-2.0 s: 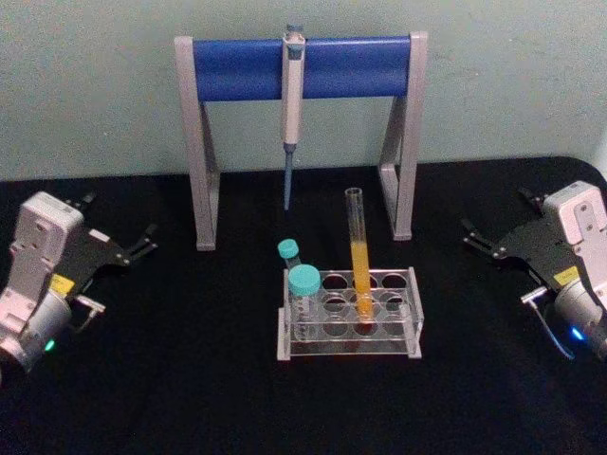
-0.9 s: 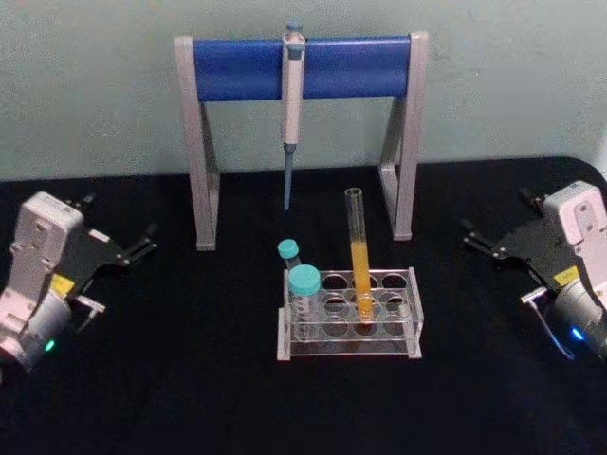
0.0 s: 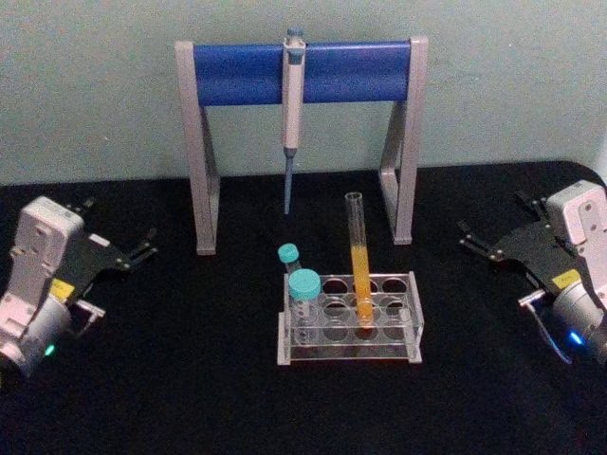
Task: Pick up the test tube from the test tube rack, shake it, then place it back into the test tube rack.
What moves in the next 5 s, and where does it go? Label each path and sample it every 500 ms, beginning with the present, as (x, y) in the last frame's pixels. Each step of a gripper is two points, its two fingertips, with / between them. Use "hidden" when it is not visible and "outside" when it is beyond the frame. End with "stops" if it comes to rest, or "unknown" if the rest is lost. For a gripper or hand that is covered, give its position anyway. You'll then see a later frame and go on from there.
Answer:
robot's right gripper: (468, 229)/(521, 200) (453, 242)/(504, 209) (436, 262)/(484, 227) (400, 270)/(445, 236) (371, 276)/(414, 241) (354, 274)/(396, 240) (346, 270)/(388, 239) (337, 269)/(379, 238) (333, 268)/(376, 237) (336, 266)/(374, 238) (346, 258)/(365, 244)

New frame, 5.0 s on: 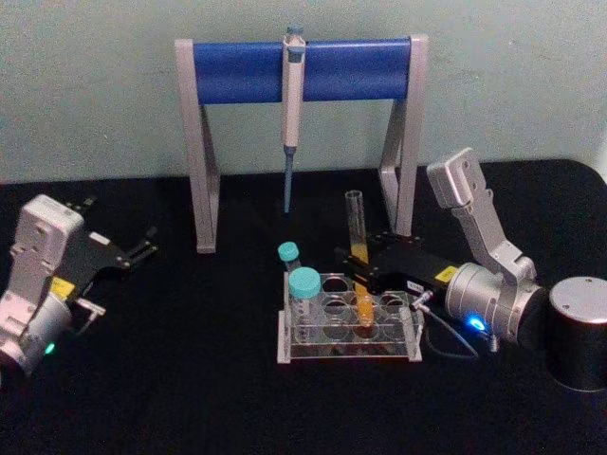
glass test tube with orange liquid: (359, 258) (363, 259) (364, 259) (363, 257) (362, 244) (364, 232) (368, 218) (374, 213) (383, 217) (387, 217) (379, 218)
robot's right gripper: (345, 258)/(365, 244) (351, 255)/(361, 248) (351, 255)/(361, 247) (350, 254)/(360, 247) (349, 243)/(359, 235) (349, 232)/(360, 224) (355, 215)/(365, 207) (357, 216)/(368, 205) (372, 217)/(383, 207) (371, 218)/(382, 208) (361, 218)/(371, 208)

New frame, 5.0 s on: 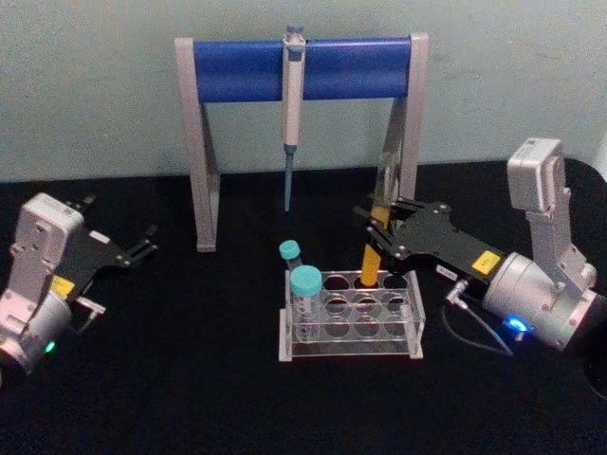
glass test tube with orange liquid: (379, 218) (360, 201) (384, 200) (408, 199) (379, 226) (349, 204) (365, 192) (372, 220) (358, 193) (390, 180) (404, 195)
robot's right gripper: (361, 218)/(371, 208) (346, 194)/(357, 185) (378, 177)/(389, 168) (392, 194)/(403, 185) (359, 223)/(370, 212) (329, 205)/(339, 195) (384, 205)/(395, 195) (353, 223)/(363, 213) (338, 188)/(349, 179) (377, 179)/(388, 171) (394, 194)/(405, 185)

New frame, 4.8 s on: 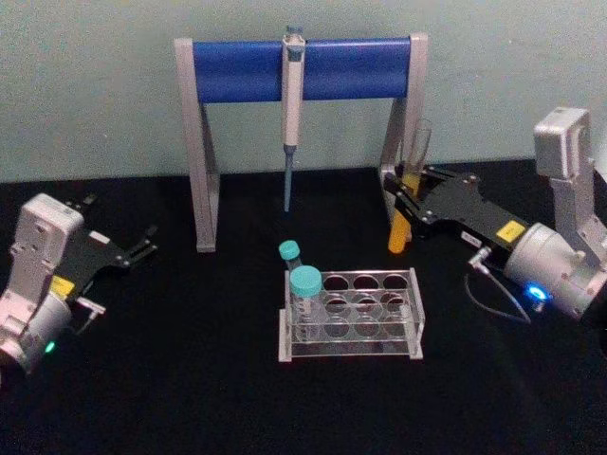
glass test tube with orange liquid: (410, 186) (395, 208) (387, 222) (391, 221) (399, 220) (409, 219) (409, 220) (407, 222) (405, 228) (403, 234) (401, 240)
robot's right gripper: (395, 185)/(406, 176) (375, 215)/(385, 205) (370, 218)/(381, 208) (371, 218)/(381, 208) (385, 217)/(395, 206) (394, 221)/(404, 211) (392, 220)/(402, 210) (391, 222)/(401, 213) (388, 227)/(398, 217) (387, 233)/(396, 223) (386, 240)/(395, 231)

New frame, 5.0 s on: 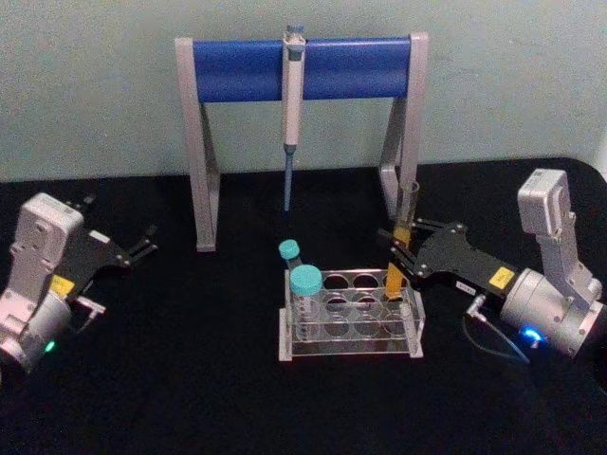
glass test tube with orange liquid: (401, 240) (401, 252) (400, 257) (399, 263) (395, 259) stops
robot's right gripper: (386, 240)/(395, 231) (386, 248)/(395, 239) (385, 253)/(394, 244) (384, 259)/(393, 250) (385, 262)/(394, 253) (382, 263)/(395, 250) (372, 272)/(403, 241) (377, 262)/(416, 226) (389, 244)/(431, 211) (421, 242)/(471, 215) (451, 237)/(504, 215)

